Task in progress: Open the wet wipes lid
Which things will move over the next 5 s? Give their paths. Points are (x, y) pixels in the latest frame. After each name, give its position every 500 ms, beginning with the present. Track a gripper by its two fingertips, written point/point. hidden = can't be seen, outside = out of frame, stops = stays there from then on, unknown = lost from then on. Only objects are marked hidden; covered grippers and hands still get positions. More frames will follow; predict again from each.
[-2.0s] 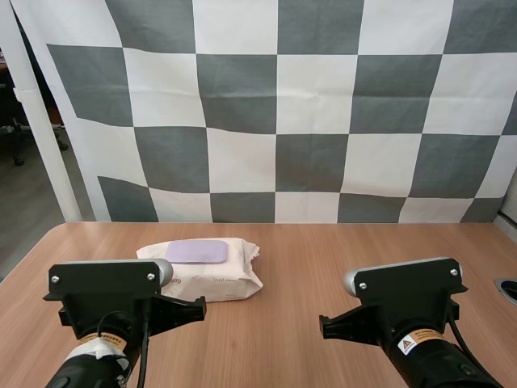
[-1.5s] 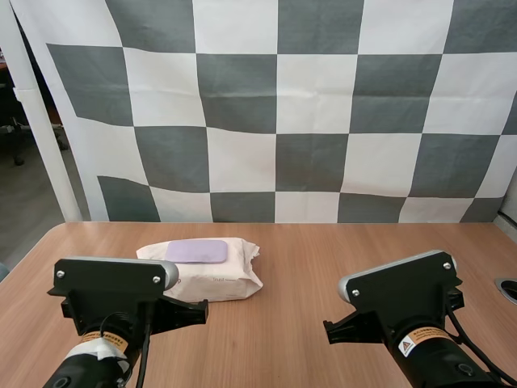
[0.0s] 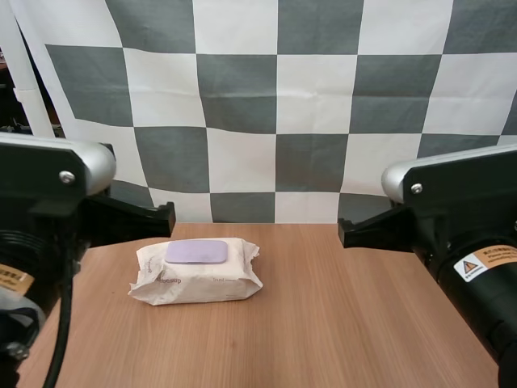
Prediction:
wet wipes pack with purple lid: (196, 271) (196, 271) (196, 271) (196, 271) (196, 271) (199, 269) (202, 267) (216, 267) (247, 268) (260, 268) (261, 268)
robot's left gripper: (105, 156)/(105, 156) (62, 181)/(62, 181) (81, 229)/(116, 237) (115, 261)/(157, 279) (128, 266)/(165, 285) (138, 271)/(171, 290) (156, 282)/(157, 282) (168, 275)/(169, 275) (220, 281)/(220, 282) (233, 265)/(241, 280) (210, 239)/(232, 279)
robot's right gripper: (394, 174)/(394, 174) (381, 199)/(381, 199) (362, 209)/(377, 203) (343, 201)/(393, 179) (342, 204)/(392, 182) (342, 212)/(391, 189) (343, 216)/(391, 192) stops

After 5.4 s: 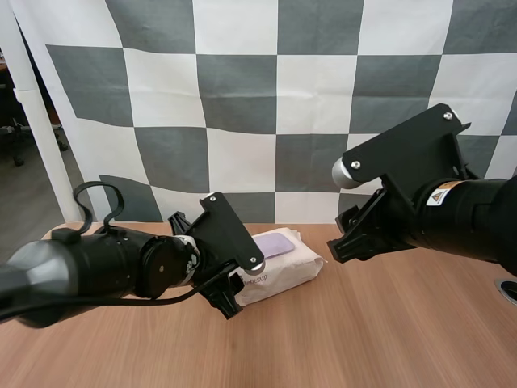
wet wipes pack with purple lid: (261, 268) (263, 264) (264, 259) (266, 261) (272, 272) (277, 282) (277, 285) stops
robot's left gripper: (216, 246)/(238, 281) (223, 256)/(245, 287) (243, 268)/(244, 270) (250, 260)/(251, 260) (258, 276)/(258, 276) (254, 289)/(254, 290) (256, 299)/(256, 300) stops
robot's right gripper: (342, 223)/(390, 199) (343, 225)/(390, 200) (345, 245)/(391, 218) (330, 253)/(365, 213) (331, 261)/(349, 214) (311, 273)/(323, 231) (311, 289)/(315, 245) (307, 287)/(309, 246) (301, 282)/(305, 251) (298, 276)/(299, 266) (298, 269)/(299, 268)

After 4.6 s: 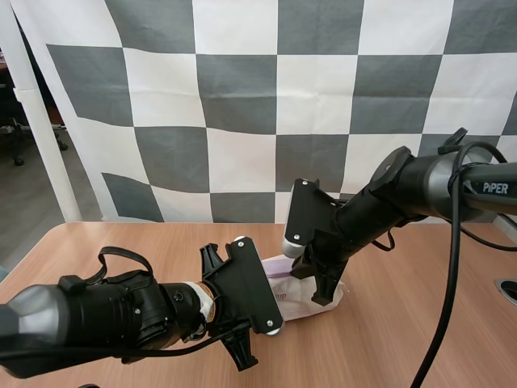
robot's left gripper: (257, 298)/(257, 299) (257, 298)/(257, 299) (257, 299)/(257, 299) (257, 299)/(257, 299) (256, 299)/(256, 300) (255, 300)/(256, 300) (250, 278)/(261, 314) (245, 264)/(259, 306) (128, 164)/(164, 192) (101, 132)/(102, 133) (105, 163)/(105, 163)
robot's right gripper: (298, 273)/(298, 269) (300, 265)/(300, 264) (294, 236)/(294, 236) (288, 240)/(288, 240) (271, 245)/(271, 245) (277, 234)/(277, 234) (297, 198)/(297, 198) (309, 195)/(311, 190) (362, 151)/(374, 143) (360, 142)/(361, 142) (385, 135)/(385, 135)

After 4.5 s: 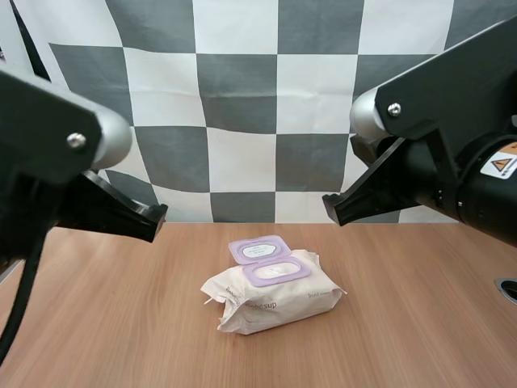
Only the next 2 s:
robot's left gripper: (101, 132)/(102, 133) (105, 163)/(105, 163) (135, 211)/(135, 211) (152, 259)/(152, 259) (157, 278)/(157, 278)
robot's right gripper: (360, 142)/(361, 142) (385, 135)/(385, 135) (364, 223)/(364, 223) (357, 263)/(357, 263) (359, 291)/(359, 291)

